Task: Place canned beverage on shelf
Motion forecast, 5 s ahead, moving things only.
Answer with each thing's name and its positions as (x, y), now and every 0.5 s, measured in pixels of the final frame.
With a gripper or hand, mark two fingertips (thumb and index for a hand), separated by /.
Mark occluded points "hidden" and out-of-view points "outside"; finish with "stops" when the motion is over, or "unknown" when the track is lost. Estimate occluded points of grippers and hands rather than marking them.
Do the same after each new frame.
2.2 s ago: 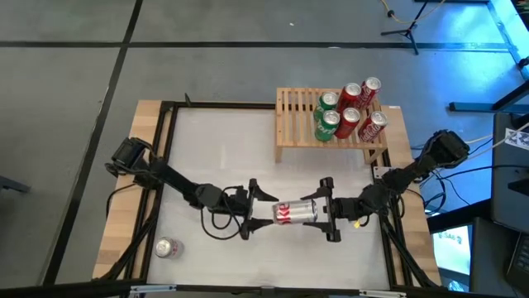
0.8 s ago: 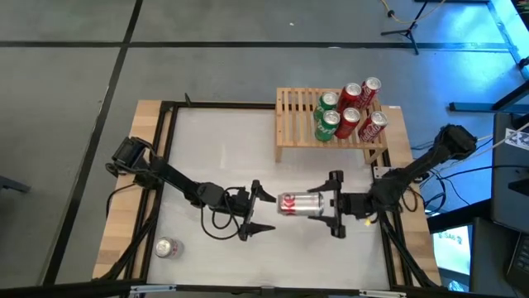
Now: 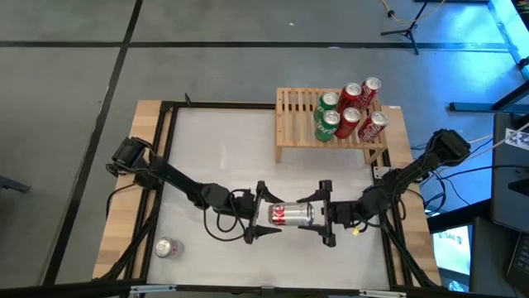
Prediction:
silver Diet Coke can: (291, 214) (289, 191) (287, 168) (284, 145) (279, 120) hidden hidden hidden hidden hidden hidden
robot's left gripper: (286, 204)/(281, 230) (286, 206)/(282, 224) (278, 183)/(279, 201) (276, 132)/(281, 148) (271, 111)/(276, 125) (265, 146)/(266, 163) (259, 192)/(258, 208) (263, 198)/(262, 214) (271, 199)/(269, 216) (276, 198)/(275, 214) (269, 205)/(266, 221)
robot's right gripper: (298, 223)/(298, 202) (299, 223)/(298, 201) (319, 217)/(324, 196) (321, 216)/(327, 195) (320, 216)/(326, 196) (309, 201)/(316, 182) (294, 216)/(295, 198) (283, 213)/(283, 204) (282, 210)/(282, 209) (282, 209)/(282, 208) (281, 217)/(281, 204)

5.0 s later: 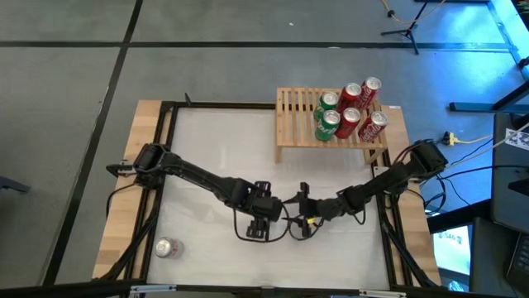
silver Diet Coke can: hidden hidden (271, 219) (271, 219) (271, 219) (271, 219) (271, 218) (273, 206) (295, 145) (302, 117) (298, 115)
robot's left gripper: (269, 205)/(266, 221) (272, 207)/(269, 225) (272, 211)/(268, 230) (274, 203)/(270, 224) (260, 208)/(257, 229) (269, 209)/(266, 229) stops
robot's right gripper: (281, 217)/(281, 204) (281, 221)/(281, 199) (281, 221)/(281, 199) (281, 221)/(281, 199) (284, 225)/(282, 202) (267, 224)/(267, 201) (267, 225)/(268, 206) (269, 218)/(269, 201) (288, 155)/(294, 137) (296, 115)/(304, 101) (293, 116)/(300, 102)

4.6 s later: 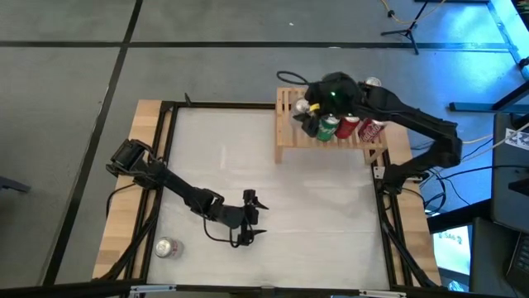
robot's left gripper: (269, 210)/(267, 230) (269, 210)/(267, 230) (269, 210)/(267, 230) (269, 210)/(267, 230) (271, 211)/(268, 232) (242, 208)/(243, 230) (193, 231)/(201, 249) (173, 240)/(182, 257) (158, 240)/(168, 256) (157, 244)/(169, 260) (160, 247)/(171, 264)
robot's right gripper: (296, 114)/(303, 101) (292, 117)/(298, 103) (291, 118)/(298, 105) (294, 116)/(302, 100) (298, 137)/(302, 119) (290, 205)/(287, 185) (288, 239)/(282, 220) (299, 256)/(291, 237) stops

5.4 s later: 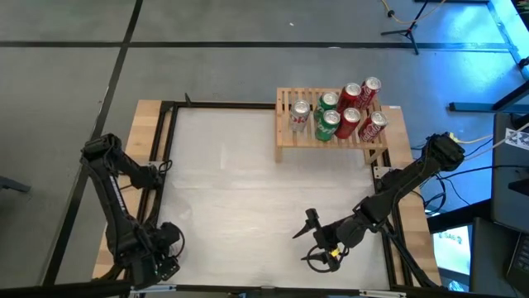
silver Diet Coke can: hidden hidden hidden (250, 235) (266, 223) (269, 219) stops
robot's left gripper: (163, 246)/(174, 262) (166, 245)/(177, 260) (189, 239)/(196, 253) (236, 229)/(238, 245) (264, 210)/(264, 227) (268, 208)/(267, 225) (270, 209)/(269, 227) (269, 208)/(269, 228) (250, 208)/(249, 228) (254, 214)/(253, 233) (264, 212)/(262, 232)
robot's right gripper: (300, 258)/(293, 238) (300, 257)/(293, 237) (303, 258)/(296, 239) (309, 250)/(307, 232) (309, 242)/(309, 224) (303, 228)/(306, 211) (301, 224)/(304, 207) (301, 224)/(304, 207) (296, 230)/(298, 212) (284, 226)/(284, 207) (267, 227)/(268, 204)

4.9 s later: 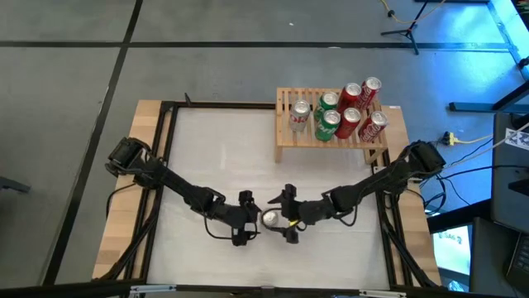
silver Diet Coke can: (269, 219) (269, 219) (269, 219) (285, 197) (303, 149) (303, 136) stops
human hand: outside outside outside outside outside outside (91, 127)/(94, 136) (114, 66)/(113, 76) (135, 36)/(128, 44) outside outside
robot's right gripper: (268, 227)/(268, 204) (265, 229)/(266, 207) (264, 224)/(265, 208) (278, 205)/(281, 187) (295, 152)/(303, 135) (296, 135)/(304, 121) (296, 130)/(304, 116) (296, 131)/(304, 117) (296, 133)/(303, 119) stops

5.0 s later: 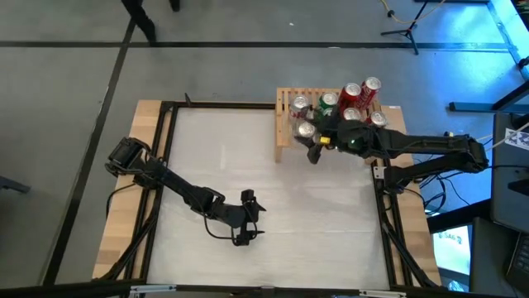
robot's right gripper: (296, 135)/(304, 122) (295, 134)/(305, 122) (296, 132)/(307, 118) (295, 131)/(306, 116) (293, 127)/(305, 113) (293, 128)/(304, 114) (292, 128)/(304, 114) (293, 128)/(304, 114) (291, 131)/(304, 115) (292, 127)/(305, 112) (309, 148)/(317, 129)

